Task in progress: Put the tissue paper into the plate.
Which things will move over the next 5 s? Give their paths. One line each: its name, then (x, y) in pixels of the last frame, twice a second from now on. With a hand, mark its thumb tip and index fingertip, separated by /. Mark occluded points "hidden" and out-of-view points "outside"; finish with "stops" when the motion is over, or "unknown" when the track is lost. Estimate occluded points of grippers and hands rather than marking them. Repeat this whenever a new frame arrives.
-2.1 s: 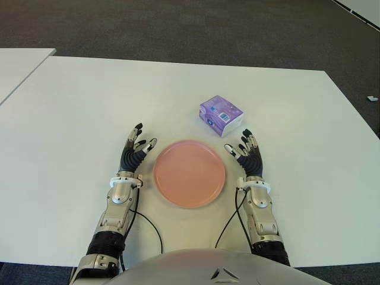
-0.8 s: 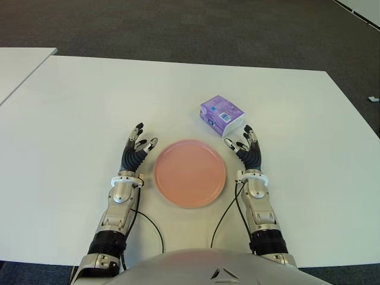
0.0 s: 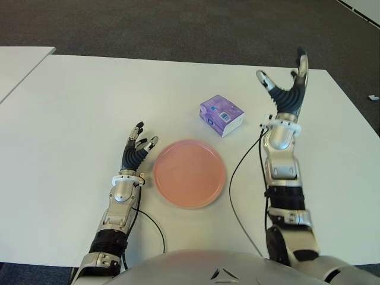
right robot hand: (258, 72)/(300, 48) (223, 67)/(255, 35) (194, 72)/(215, 35) (183, 96)/(194, 63) (190, 115)/(199, 86) (205, 109)/(218, 84) (215, 104)/(230, 83) (223, 100)/(240, 81) (217, 107)/(232, 87) (211, 114)/(224, 92) (209, 115)/(221, 92)

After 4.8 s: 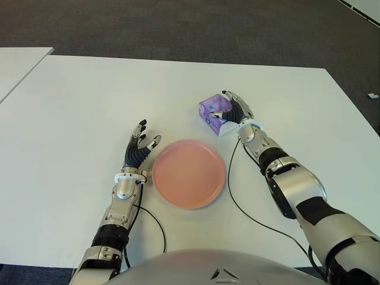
purple tissue pack: (220, 115) (220, 115) (220, 115) (220, 115) (219, 115) (218, 116) (216, 119) (214, 120) stops
right robot hand: (210, 115)/(223, 92) (208, 116)/(220, 93) (207, 117)/(219, 93) (206, 119)/(217, 95) (205, 121)/(217, 96) (204, 124)/(214, 100) (201, 130)/(210, 104) (201, 133)/(207, 107) (201, 137)/(205, 108) (201, 139)/(204, 109) (201, 140)/(204, 109)

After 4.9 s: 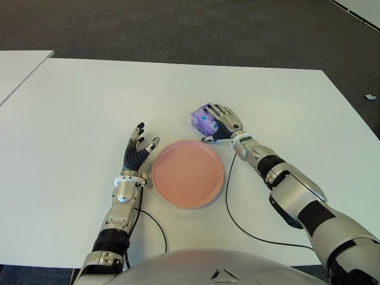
purple tissue pack: (213, 122) (213, 122) (213, 122) (214, 122) (214, 123) (213, 124) (213, 124) (213, 125) (217, 113) (216, 96) (215, 80)
right robot hand: (201, 140)/(204, 109) (201, 139)/(204, 109) (200, 136)/(205, 108) (200, 131)/(209, 108) (200, 131)/(209, 109) (200, 132)/(209, 110) (199, 132)/(208, 110) (200, 132)/(210, 110) (205, 117)/(216, 97) (204, 103)/(217, 78) (203, 89)/(218, 60)

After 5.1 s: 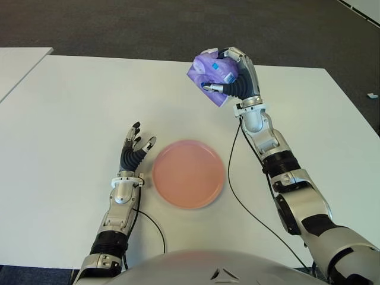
purple tissue pack: (214, 77) (200, 111) (194, 145) (197, 167) (195, 169) (191, 170) stops
right robot hand: (202, 86)/(218, 56) (191, 122)/(199, 92) (188, 160)/(187, 129) (194, 184)/(186, 154) (192, 187)/(185, 158) (188, 188)/(180, 159) (187, 193)/(177, 162) (186, 193)/(172, 154) (185, 186)/(171, 141) (186, 165)/(178, 116) (214, 129)/(218, 74)

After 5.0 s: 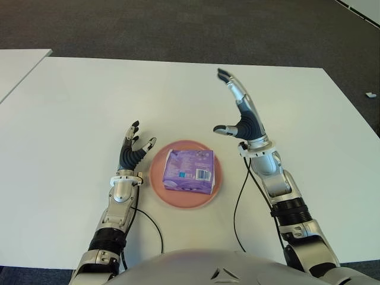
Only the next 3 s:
right robot hand: (214, 129)/(218, 74) (249, 118)/(260, 80) (236, 136)/(249, 109) (227, 145)/(240, 126) (226, 146)/(239, 127) stops

